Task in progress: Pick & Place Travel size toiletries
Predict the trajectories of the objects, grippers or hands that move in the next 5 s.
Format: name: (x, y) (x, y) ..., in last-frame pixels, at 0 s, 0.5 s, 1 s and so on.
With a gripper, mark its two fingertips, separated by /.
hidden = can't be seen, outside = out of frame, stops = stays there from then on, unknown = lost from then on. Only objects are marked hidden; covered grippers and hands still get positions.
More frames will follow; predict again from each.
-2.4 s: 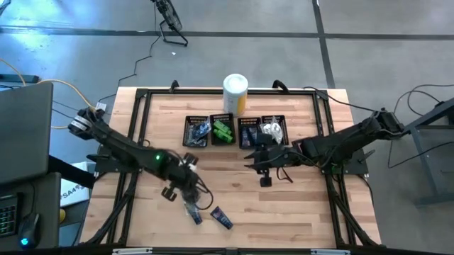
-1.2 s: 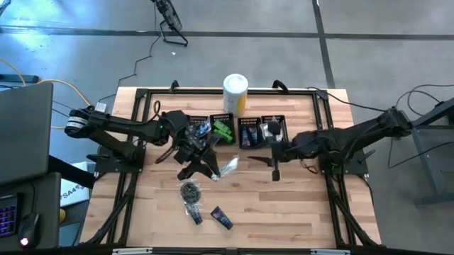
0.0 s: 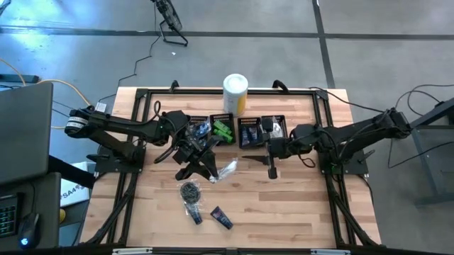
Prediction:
white toiletry in clear wrapper: (225, 171) (225, 171) (225, 171) (225, 171) (226, 170) (227, 170) (228, 170) (227, 169) (227, 168) (228, 156) (242, 130)
robot's left gripper: (217, 180)/(214, 182) (217, 180)/(214, 182) (217, 180)/(214, 182) (217, 180)/(214, 182) (219, 178)/(217, 181) (221, 177)/(219, 179) (221, 177)/(219, 180) (225, 174)/(221, 178) (223, 174)/(213, 185) (217, 166)/(210, 175) (222, 155)/(217, 164)
robot's right gripper: (242, 155)/(241, 147) (243, 157)/(241, 149) (240, 159)/(239, 146) (244, 170)/(237, 151) (237, 176)/(229, 157) (235, 174)/(229, 161) (233, 169)/(231, 166) (232, 168)/(232, 166) (231, 168)/(230, 166) (229, 156)/(228, 154) (244, 130)/(245, 129)

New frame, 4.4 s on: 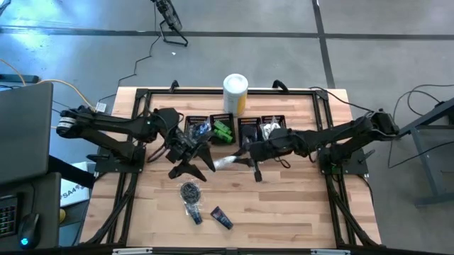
white toiletry in clear wrapper: (226, 161) (238, 132) (260, 119) hidden hidden (269, 127) stops
robot's left gripper: (214, 171)/(206, 180) (222, 154)/(217, 163) (222, 155)/(217, 164) (221, 154)/(217, 163) (222, 154)/(217, 163) (222, 153)/(217, 162) (222, 153)/(217, 162) (222, 153)/(217, 161) (211, 163)/(206, 171) (203, 181)/(199, 190) (204, 200)/(200, 210)
robot's right gripper: (228, 161)/(228, 159) (240, 133)/(241, 132) (261, 118)/(262, 117) (271, 116)/(272, 115) (272, 122)/(273, 121) (265, 121)/(271, 117) (262, 120)/(267, 115) (255, 133)/(259, 125) (252, 144)/(254, 135) (247, 151)/(249, 142) (243, 155)/(244, 147)

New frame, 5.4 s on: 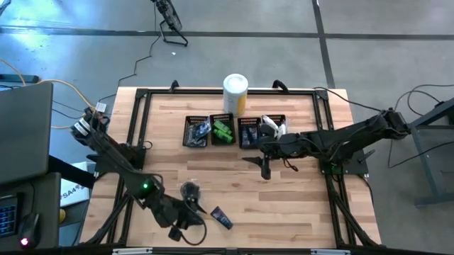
robot's left gripper: (206, 214)/(203, 224) (187, 214)/(183, 222) (187, 213)/(183, 220) (190, 211)/(185, 218) (189, 206)/(185, 212) (190, 205)/(186, 212) (190, 206)/(186, 211) (188, 208)/(188, 208) (189, 207)/(189, 207) (184, 196)/(184, 196) (185, 186)/(185, 186)

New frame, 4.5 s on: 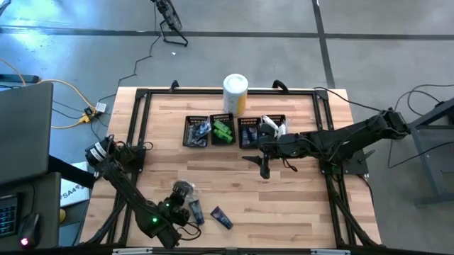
dark round item in clear bag: (188, 191) (186, 188) (185, 186) (186, 174) (193, 153) (200, 136) (202, 127) hidden hidden (199, 127) (200, 128)
robot's left gripper: (185, 197)/(185, 197) (185, 187)/(185, 187) (187, 183)/(187, 183) (185, 172)/(185, 172) (190, 146)/(190, 146) (195, 132)/(195, 132) (196, 124)/(196, 124) (197, 117)/(197, 117) (196, 114)/(197, 116) (197, 112)/(198, 118) (214, 125)/(214, 132)

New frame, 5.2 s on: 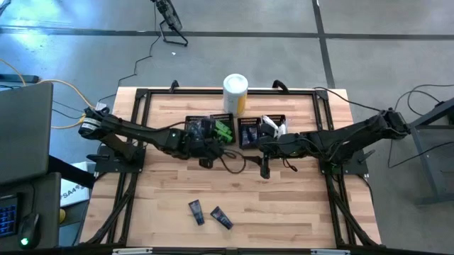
robot's left gripper: (221, 134)/(220, 141) (219, 151)/(217, 158) (217, 162)/(214, 168) (212, 184)/(207, 189) (200, 207)/(195, 211) (204, 218)/(198, 223) (207, 216)/(202, 221) (208, 211)/(196, 218) (206, 216)/(196, 221) (204, 221)/(194, 226) (208, 222)/(198, 227)

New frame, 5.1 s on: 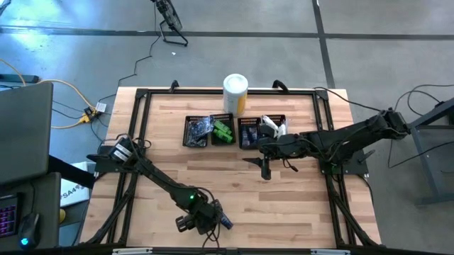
robot's left gripper: (208, 222)/(197, 227) (207, 223)/(199, 227) (207, 223)/(199, 226) (206, 223)/(200, 226) (206, 223)/(200, 225) (205, 210)/(199, 213) (201, 185)/(195, 188) (224, 148)/(220, 153) (247, 116)/(246, 122) (261, 120)/(261, 127) (262, 123)/(263, 129)
robot's right gripper: (243, 158)/(243, 149) (243, 159)/(244, 150) (243, 159)/(244, 150) (243, 159)/(244, 150) (243, 159)/(244, 150) (244, 160)/(244, 151) (244, 161)/(244, 152) (253, 165)/(252, 156) (266, 166)/(264, 157) stops

